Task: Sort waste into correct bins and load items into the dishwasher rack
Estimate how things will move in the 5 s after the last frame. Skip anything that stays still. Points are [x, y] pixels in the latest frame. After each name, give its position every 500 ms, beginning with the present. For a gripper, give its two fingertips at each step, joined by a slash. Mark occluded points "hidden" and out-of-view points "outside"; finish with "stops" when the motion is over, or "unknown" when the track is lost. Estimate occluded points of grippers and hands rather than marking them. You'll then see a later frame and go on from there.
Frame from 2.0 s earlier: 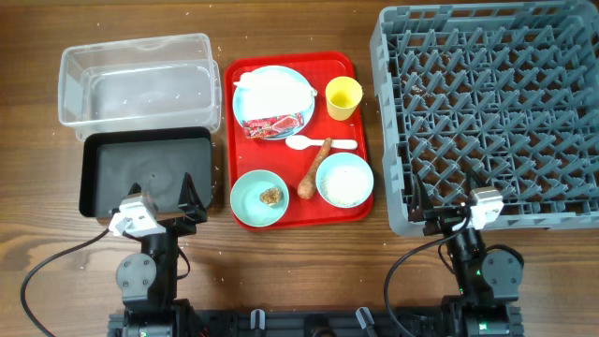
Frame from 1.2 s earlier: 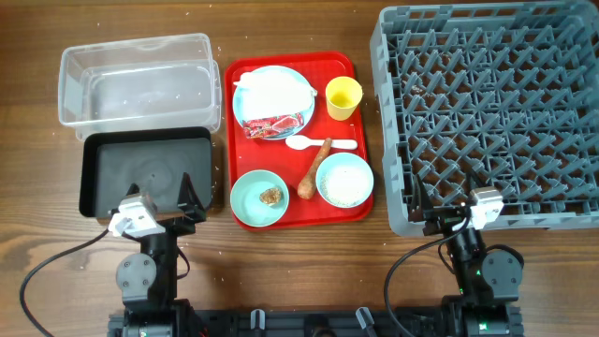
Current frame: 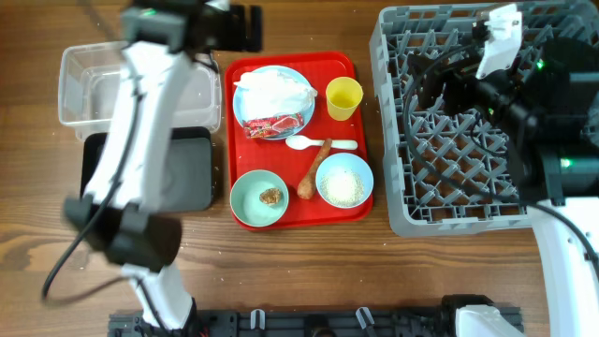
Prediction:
large white napkin: [269, 93] [267, 95] [263, 73] [239, 63] [203, 73] [168, 82] [153, 85] stops
small white napkin: [283, 95] [283, 95] [283, 90] [286, 90] [291, 95] [296, 99] [247, 47] [135, 110] stops
red wrapper: [273, 125] [273, 125] [282, 122] [286, 120] [283, 122] [280, 124] [279, 124] [279, 124] [279, 124] [275, 121] [223, 109]
light blue plate: [273, 102] [273, 102] [282, 105] [288, 108] stops
robot's left gripper: [210, 27]/[261, 31] [264, 95]/[300, 111] [275, 105]/[275, 105] [146, 66]/[165, 63] [229, 51]/[271, 68] [283, 94]/[305, 113] [244, 48]/[244, 48] [131, 68]/[174, 49] [256, 113]/[292, 100] [280, 118]/[281, 118] [172, 56]/[175, 54]
robot's right gripper: [408, 59]/[459, 42] [401, 73]/[445, 69] [397, 74]/[440, 72] [397, 73]/[440, 71] [397, 75]/[439, 73] [395, 85]/[438, 84] [395, 85]/[437, 84] [396, 82]/[438, 80] [396, 83]/[438, 82] [396, 83]/[438, 83] [397, 78]/[439, 78]

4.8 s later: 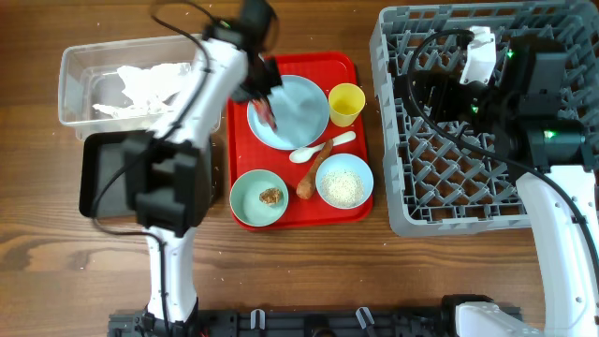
red wrapper: [264, 110] [163, 108] [178, 107] stops
light blue plate: [288, 112] [288, 112] [288, 112] [288, 112] [288, 112] [288, 112] [288, 112] [288, 112] [288, 112] [288, 112] [299, 107]
yellow cup: [346, 104] [346, 104] [346, 104] [345, 103] [336, 57] [337, 38] [407, 82] [452, 151] [459, 201] [459, 201] hidden
robot's left gripper: [263, 93]/[263, 93] [147, 66]/[187, 45] [320, 84]/[348, 100] [334, 96]/[334, 96] [297, 28]/[297, 28] [337, 45]/[337, 45] [325, 51]/[338, 47] [276, 54]/[305, 54] [271, 54]/[303, 54] [213, 47]/[256, 39] [183, 64]/[230, 52]
robot's right gripper: [396, 80]/[438, 80] [395, 79]/[436, 81] [395, 86]/[435, 89] [395, 86]/[436, 89] [382, 53]/[408, 28] [343, 63]/[353, 42] [408, 59]/[425, 61] [469, 167]/[503, 184] [438, 169]/[484, 192] [337, 61]/[379, 63] [317, 100]/[337, 100]

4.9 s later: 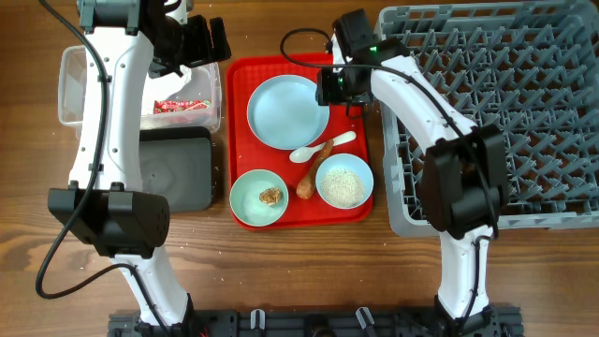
light blue plate: [288, 112] [368, 69] [448, 26] [525, 71] [529, 52] [522, 62] [518, 70] stops
white plastic spoon: [321, 147] [321, 147] [321, 147] [321, 147] [321, 147] [321, 147] [321, 147] [321, 147] [321, 147] [320, 146] [306, 140]
light blue bowl: [344, 181] [344, 181] [344, 181] [344, 181] [344, 181] [344, 181] [344, 181] [344, 181] [344, 181] [344, 178] [336, 153]
white rice: [343, 186] [343, 186] [343, 186] [343, 186] [343, 186] [343, 186] [343, 186] [343, 186] [343, 186] [343, 183] [336, 158]
robot's left gripper: [183, 65]/[230, 52] [183, 64]/[230, 52] [183, 62]/[230, 50] [183, 47]/[230, 36] [183, 47]/[230, 36] [183, 53]/[230, 41] [210, 79]/[257, 72] [264, 120]/[306, 125] [310, 157]/[333, 165] [306, 156]/[332, 166] [304, 138]/[330, 151]
robot's right gripper: [317, 97]/[337, 97] [326, 107]/[326, 106] [503, 12]/[504, 12] [596, 53]/[597, 53] [576, 34]/[576, 34] [543, 49]/[588, 32] [432, 30]/[488, 11] [397, 62]/[441, 56] stops

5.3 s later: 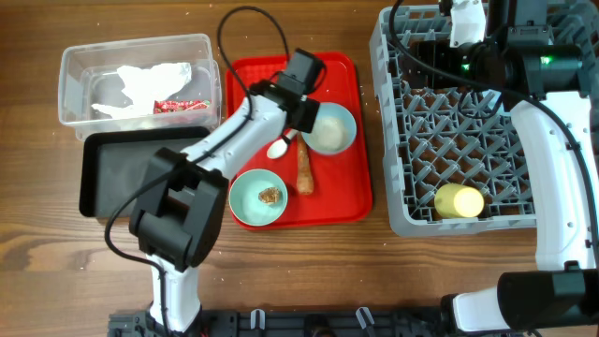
white plastic spoon: [291, 134] [266, 128] stops
carrot: [304, 165] [300, 165] [283, 152] [265, 139] [247, 126] [114, 163] [143, 183] [143, 200] stops
light blue bowl: [328, 128] [288, 106] stops
green bowl: [259, 198] [259, 198] [259, 198] [259, 198] [259, 198] [259, 198] [259, 198] [259, 198] [260, 198] [248, 183] [187, 158]
brown food scrap: [271, 196] [271, 196] [271, 196] [271, 196] [271, 196] [271, 196] [271, 196] [271, 196] [271, 196] [253, 183] [217, 160]
white rice: [328, 133] [290, 110] stops
robot's left gripper: [277, 105]/[306, 115] [223, 94]/[268, 97] [289, 155]/[324, 157] [300, 173]/[305, 174] [262, 127]/[266, 127] [113, 162]/[116, 158] [145, 180]/[145, 176] [146, 187]/[154, 142] [264, 169]/[306, 171] [291, 191]/[291, 191] [201, 139]/[201, 139]
robot's right gripper: [400, 63]/[442, 59] [376, 70]/[417, 67] [389, 70]/[433, 72] stops

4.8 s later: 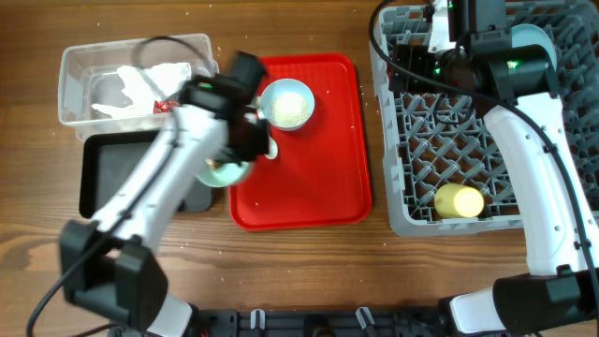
green bowl: [224, 158] [132, 157] [116, 154] [105, 142] [167, 147] [234, 157] [249, 170] [265, 184] stops
brown food scrap: [217, 160] hidden hidden [116, 182] stops
robot's left gripper: [255, 156]/[255, 156] [124, 136]/[124, 136] [108, 131]/[108, 131] [93, 146]/[93, 146] [243, 137]/[243, 137] [267, 151]/[267, 151] [278, 172]/[278, 172] [283, 157]/[317, 162] [293, 112]/[319, 126] [292, 112]/[313, 125] [297, 127]/[298, 128]
robot's right gripper: [388, 68]/[433, 70] [389, 71]/[433, 73] [389, 73]/[433, 75] [389, 74]/[433, 76] [390, 75]/[433, 77] [440, 63]/[485, 74] [450, 64]/[496, 76] [450, 64]/[496, 76] [451, 65]/[496, 77] [492, 67]/[542, 80] [481, 62]/[528, 76]

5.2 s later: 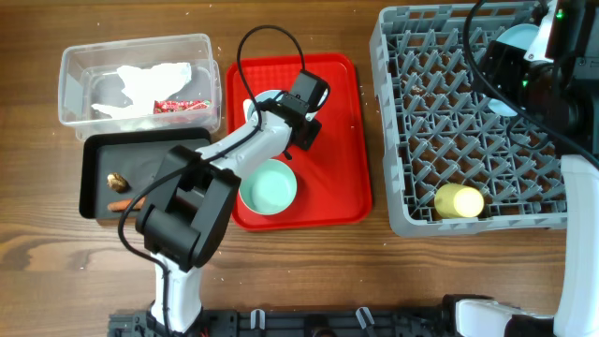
light blue bowl: [275, 115] [263, 117] [252, 119] [205, 128] [159, 138] [141, 134] [167, 112] [242, 114] [288, 115] [293, 114] [299, 113]
white rice: hidden hidden [249, 123] [206, 146] [163, 169] [137, 183] stops
robot's left gripper: [296, 125]/[298, 126] [298, 124]/[298, 124] [275, 110]/[276, 110] [188, 137]/[188, 137] [118, 143]/[118, 143] [109, 131]/[109, 131] [149, 104]/[149, 104] [309, 111]/[309, 111] [288, 107]/[315, 111] [163, 94]/[205, 70] [140, 101]/[179, 72]
robot's right gripper: [481, 62]/[528, 75] [481, 62]/[528, 75] [481, 62]/[528, 75] [481, 62]/[528, 75] [480, 61]/[527, 74] [479, 61]/[527, 75] [480, 57]/[527, 71] [479, 60]/[526, 73] [475, 54]/[522, 68] [309, 79]/[341, 78] [318, 112]/[322, 112]

